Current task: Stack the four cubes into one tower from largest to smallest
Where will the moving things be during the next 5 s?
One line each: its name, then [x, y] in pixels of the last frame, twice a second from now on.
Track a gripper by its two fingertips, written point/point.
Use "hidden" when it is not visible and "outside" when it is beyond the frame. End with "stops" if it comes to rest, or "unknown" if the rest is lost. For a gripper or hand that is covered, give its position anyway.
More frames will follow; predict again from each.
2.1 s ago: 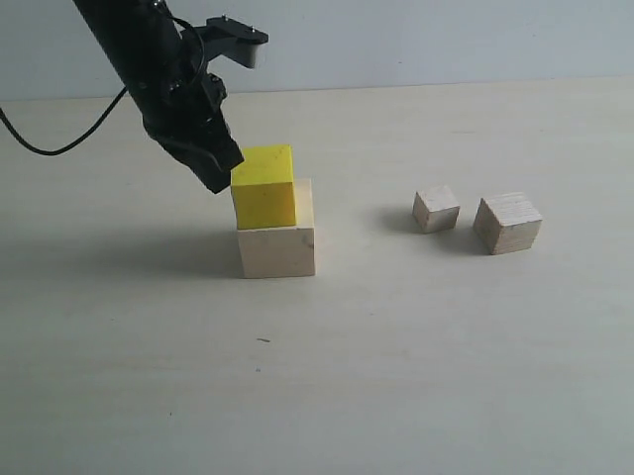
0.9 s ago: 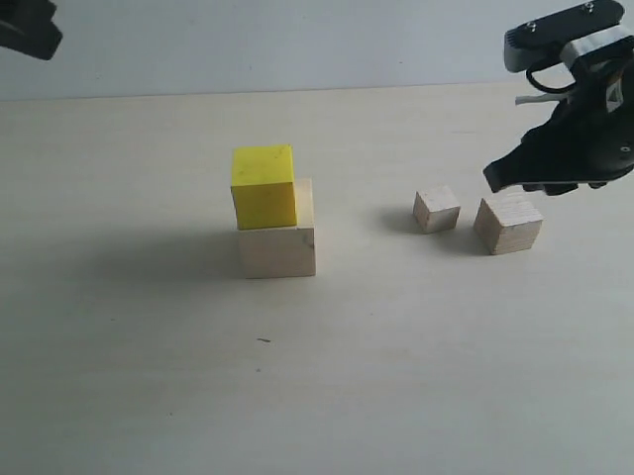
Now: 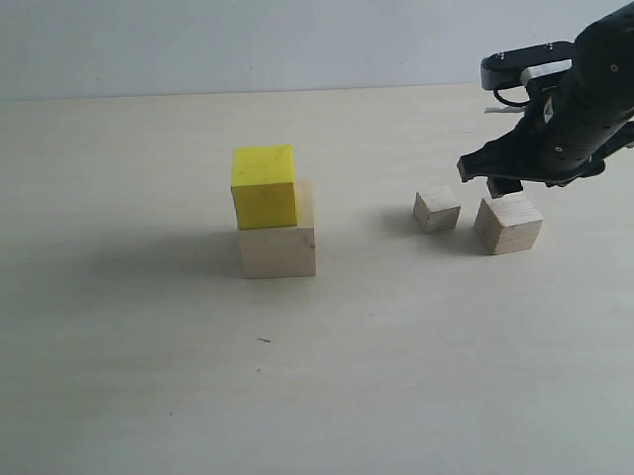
medium wooden cube: [507, 224] [508, 223] [503, 217] [507, 226] [508, 226] [512, 201] [474, 103] [419, 102] [364, 102] [316, 104] [296, 118]
robot's right gripper: [492, 193]/[546, 182] [481, 218]/[531, 205] [479, 215]/[527, 201] [482, 197]/[543, 182] [478, 230]/[536, 215] [487, 212]/[536, 200] [443, 112]/[495, 105] [419, 15]/outside [356, 61]/[379, 37] [302, 128]/[309, 89] [275, 111]/[284, 66]

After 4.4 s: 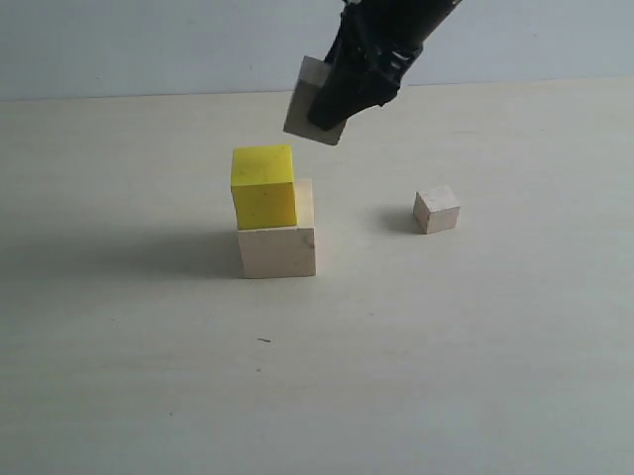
medium wooden cube: [320, 101] [300, 115] [280, 130] [268, 138] [267, 137] [264, 138] [262, 140] stops
robot's right gripper: [312, 123]/[320, 87] [268, 107]/[278, 63] [270, 160]/[276, 117] [266, 165]/[271, 123] [263, 164]/[268, 121] [261, 162]/[264, 119] [260, 171]/[263, 128] [256, 173]/[260, 131] [254, 175]/[260, 119] [249, 175]/[260, 109] [240, 147]/[255, 78]

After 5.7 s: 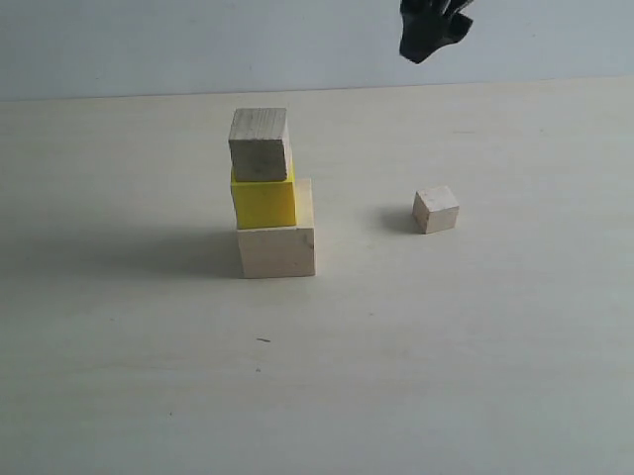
small wooden cube: [436, 210] [436, 210] [436, 210] [436, 210] [436, 210] [436, 210] [436, 210] [436, 210] [436, 210] [439, 209] [441, 162]
robot's right gripper: [406, 59]/outside [456, 94]/[526, 94] [464, 72]/[537, 68] [414, 137]/[467, 130] [412, 169]/[468, 164] [406, 190]/[459, 184] [408, 206]/[459, 200] [405, 202]/[453, 194] [409, 211]/[454, 202] [410, 221]/[452, 212] [422, 210]/[455, 203]

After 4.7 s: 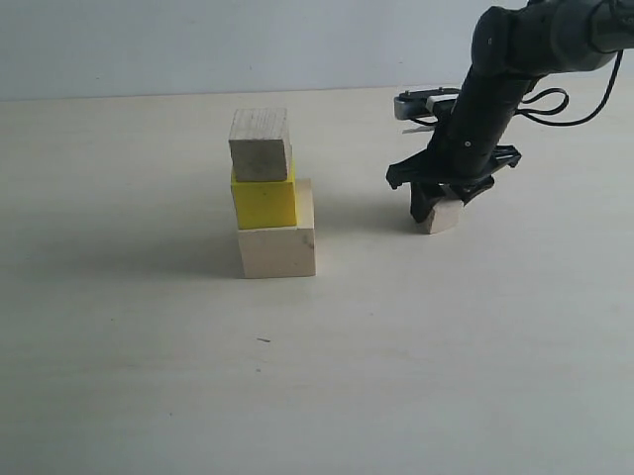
small wooden cube: [440, 209] [442, 132] [378, 98] [315, 64] [270, 52] [259, 73] [255, 83] [254, 83] [256, 94] [250, 97] [247, 97]
robot's right gripper: [415, 220]/[448, 214] [416, 146]/[448, 137] [379, 49]/[393, 38] [291, 39]/[301, 21] [242, 88]/[250, 63] [228, 92]/[234, 58] [231, 117]/[238, 87] [228, 98]/[234, 66] [228, 106]/[234, 75] [225, 117]/[230, 85] [220, 103]/[224, 70]

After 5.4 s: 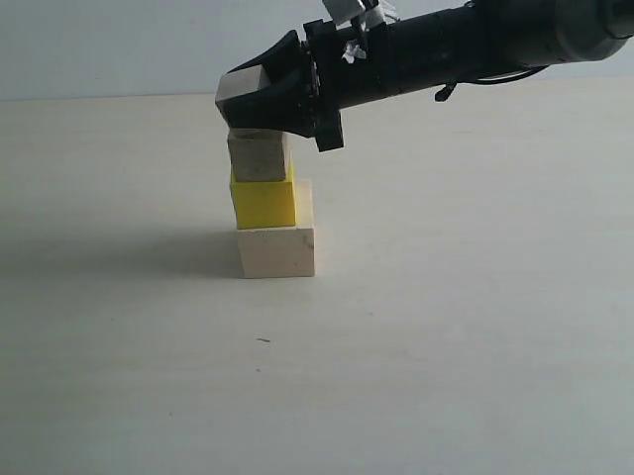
robot's right gripper: [222, 117]/[226, 86] [225, 126]/[227, 92] [228, 143]/[230, 94] [234, 51]/outside outside outside outside outside stops

